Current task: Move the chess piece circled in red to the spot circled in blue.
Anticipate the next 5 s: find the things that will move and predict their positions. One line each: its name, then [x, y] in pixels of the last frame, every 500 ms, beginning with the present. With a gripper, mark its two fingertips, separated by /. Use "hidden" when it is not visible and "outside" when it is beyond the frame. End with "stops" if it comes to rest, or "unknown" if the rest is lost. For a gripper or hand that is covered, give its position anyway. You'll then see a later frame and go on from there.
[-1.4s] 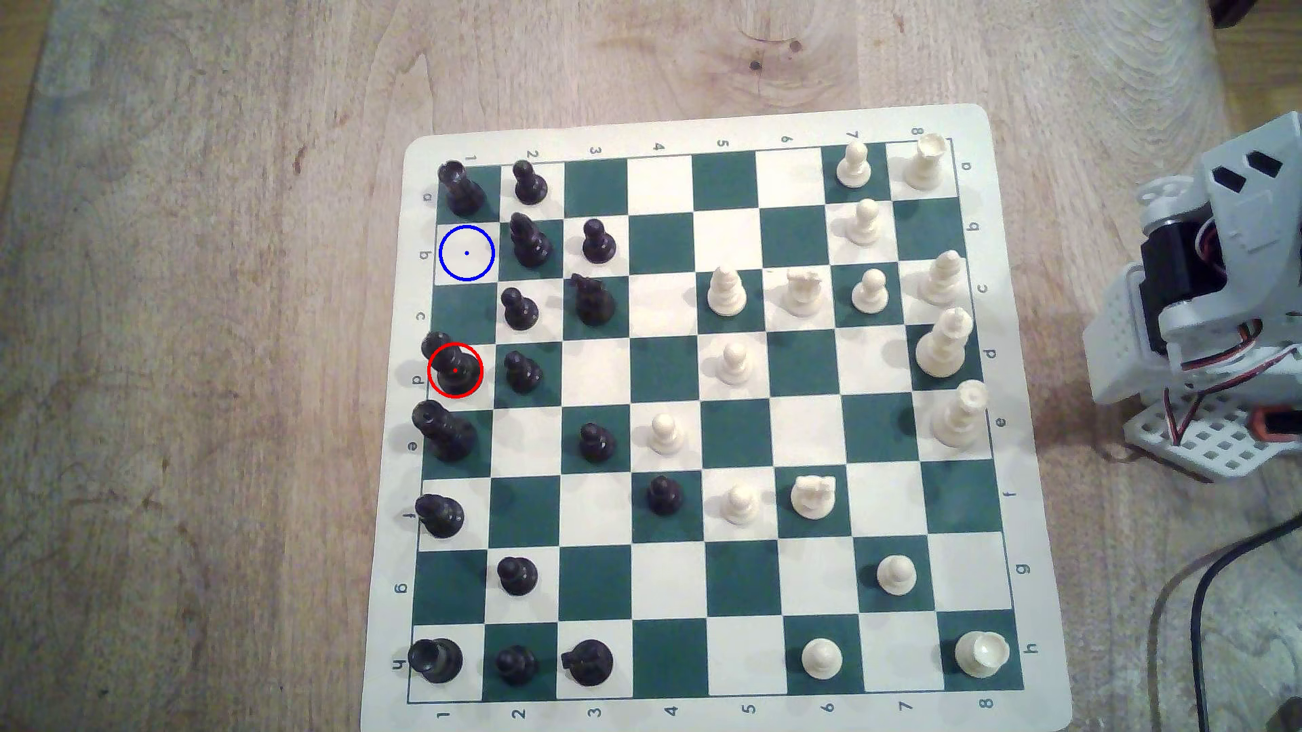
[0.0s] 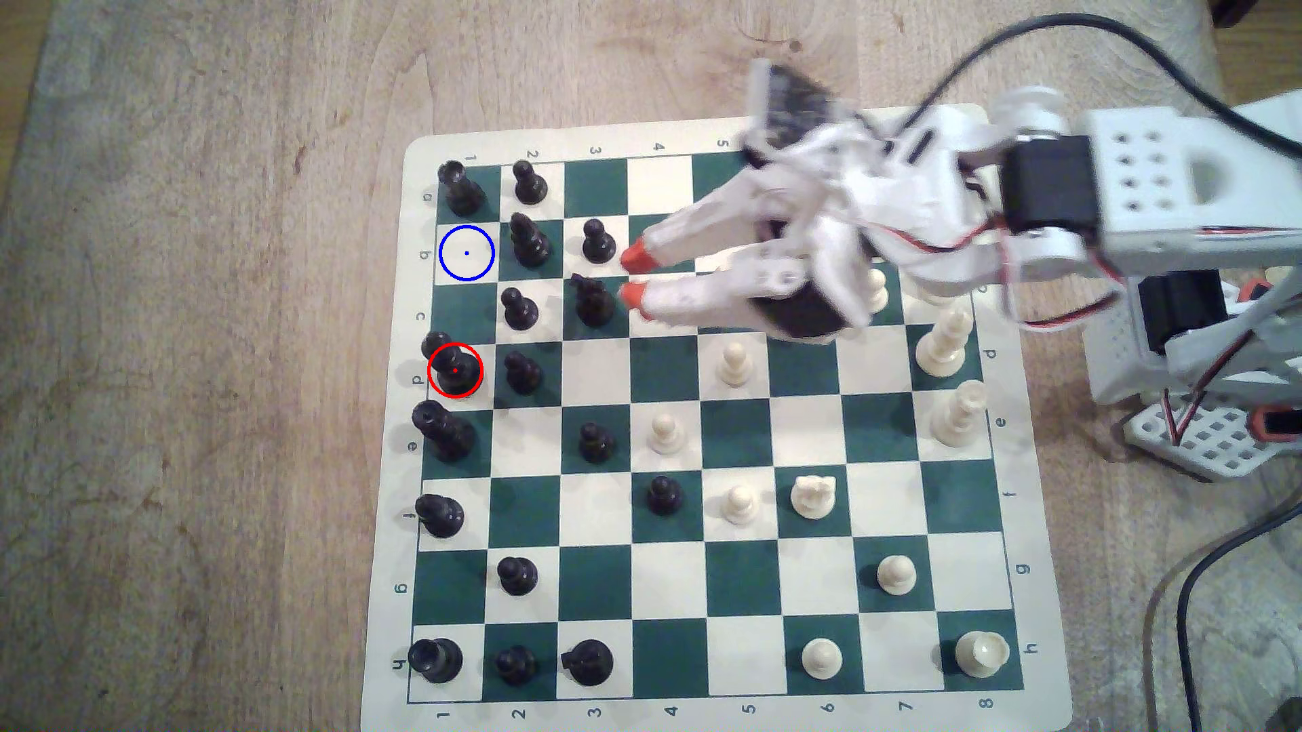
black chess queen: [452, 364] [452, 364] [452, 364] [452, 364] [452, 364] [452, 364] [452, 362] [452, 360] [440, 338] [432, 281] [428, 190]
gripper: [622, 306]/[622, 293] [551, 329]/[555, 277] [494, 335]/[499, 281] [476, 357]/[478, 308] [459, 349]/[462, 306] [447, 351]/[450, 311] [436, 353]/[438, 318] [436, 352]/[437, 335] [432, 357]/[433, 340] [393, 294]/[395, 275] [411, 167]/[415, 149]

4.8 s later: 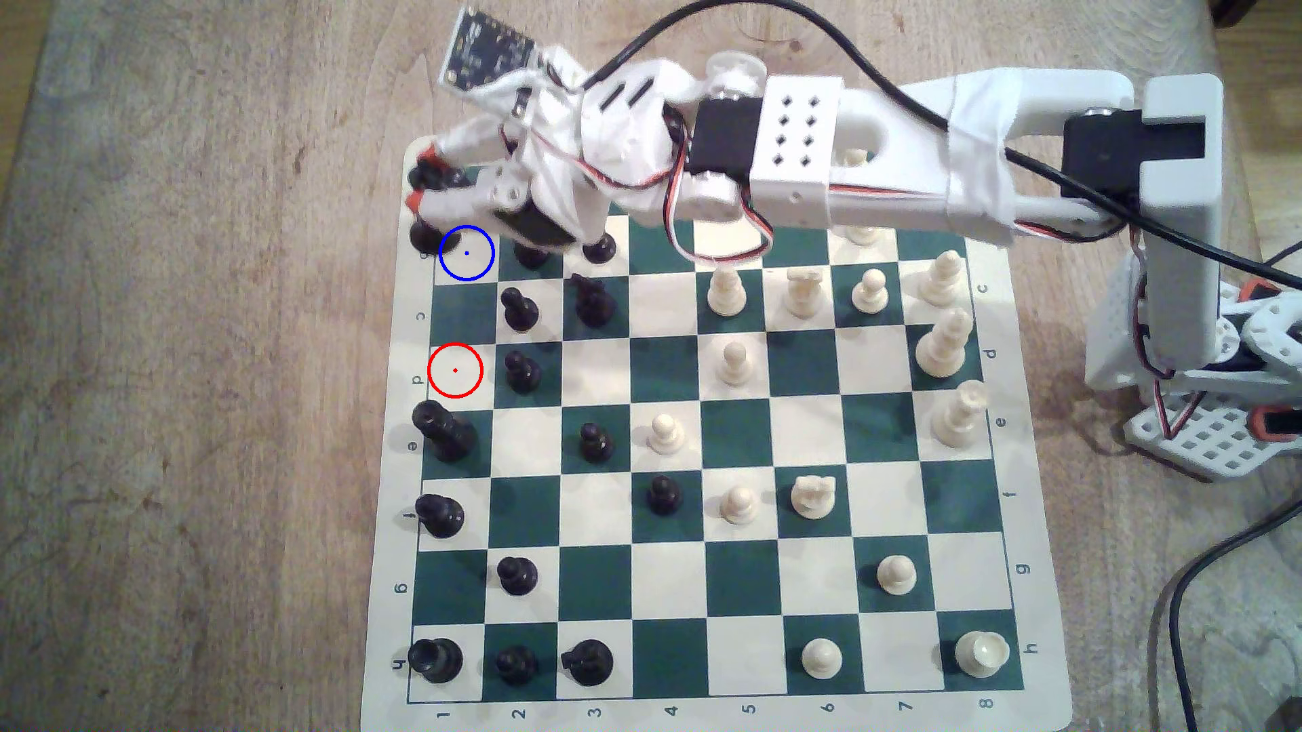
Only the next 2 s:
black chess queen: [429, 214] [435, 194] [448, 215] [455, 223] [462, 232]
gripper: [415, 208]/[418, 190] [430, 196]/[434, 179] [441, 207]/[445, 190] [444, 216]/[447, 201] [447, 219]/[450, 203]

